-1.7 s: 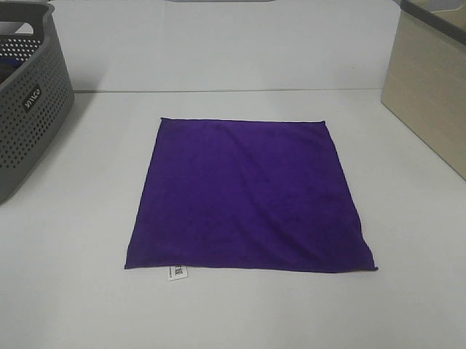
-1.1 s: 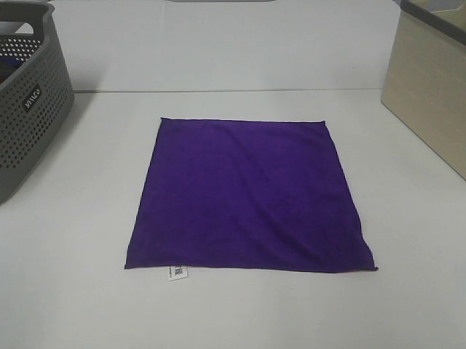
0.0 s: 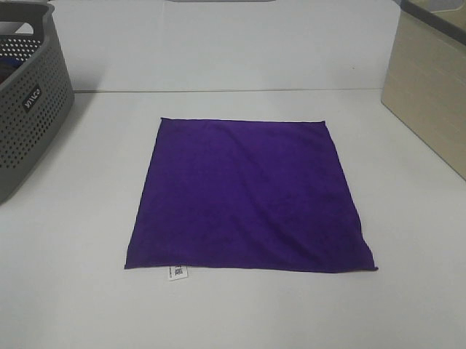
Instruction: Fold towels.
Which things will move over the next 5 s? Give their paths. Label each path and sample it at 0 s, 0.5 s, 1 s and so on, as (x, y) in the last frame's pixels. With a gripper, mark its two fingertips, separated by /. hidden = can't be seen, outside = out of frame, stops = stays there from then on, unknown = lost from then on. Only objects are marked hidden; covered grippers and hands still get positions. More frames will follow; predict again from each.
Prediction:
purple towel: (248, 197) (248, 197) (248, 197) (248, 197) (248, 197) (248, 197) (248, 197) (248, 197) (247, 197) (247, 193) (252, 182)
left gripper: outside outside outside outside (104, 236)/(47, 241) (122, 237)/(72, 247) (138, 238)/(93, 253) (139, 238)/(95, 255) (160, 240)/(116, 255) (195, 236)/(155, 245) (199, 215)/(172, 222)
right gripper: outside outside outside outside (390, 193)/(432, 209) (383, 206)/(423, 222) (372, 220)/(409, 239) (358, 228)/(389, 251) (337, 230)/(370, 250) (309, 227)/(343, 241) (319, 210)/(342, 220)

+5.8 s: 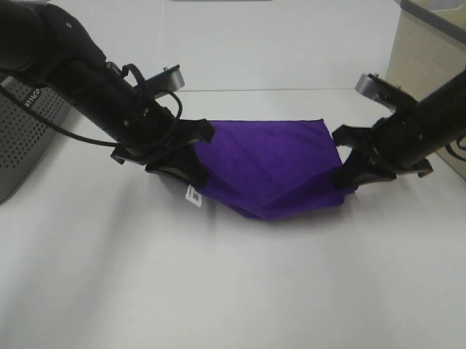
purple towel: (258, 166) (251, 137) (248, 137) (247, 141) (248, 142) (248, 142) (248, 142) (246, 142) (238, 139) (243, 138) (268, 140)
left gripper: (205, 181)/(200, 185) (198, 108)/(193, 111) (202, 107)/(197, 110) (203, 116)/(195, 118) (189, 121)/(145, 117) (156, 127)/(116, 133) (165, 138)/(131, 149) (190, 134)/(160, 143) (180, 124)/(165, 129) (202, 116)/(198, 119) (276, 112)/(266, 117)
right gripper: (336, 181)/(341, 185) (328, 105)/(333, 108) (318, 111)/(324, 113) (315, 115)/(335, 117) (329, 103)/(372, 104) (336, 103)/(381, 108) (336, 103)/(381, 108) (336, 101)/(382, 106) (339, 91)/(385, 95) (348, 64)/(397, 69) (364, 17)/(417, 22)

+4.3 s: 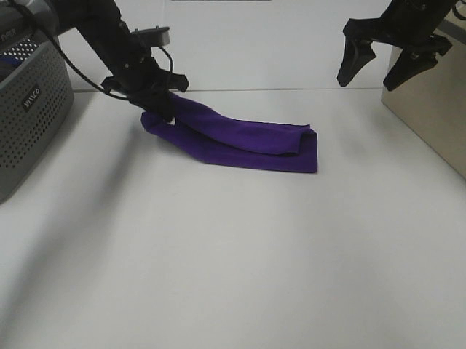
purple towel: (233, 137) (264, 139) (273, 142) (277, 143) stops
left gripper: (173, 117)/(169, 120) (259, 113)/(255, 117) (305, 111)/(280, 117) (314, 109)/(278, 114) (216, 52)/(174, 48) (53, 20)/(12, 12) outside outside outside outside outside
right gripper: (341, 84)/(388, 89) (361, 24)/(414, 29) (367, 10)/(420, 16) (368, 7)/(422, 12) outside outside outside outside outside outside outside

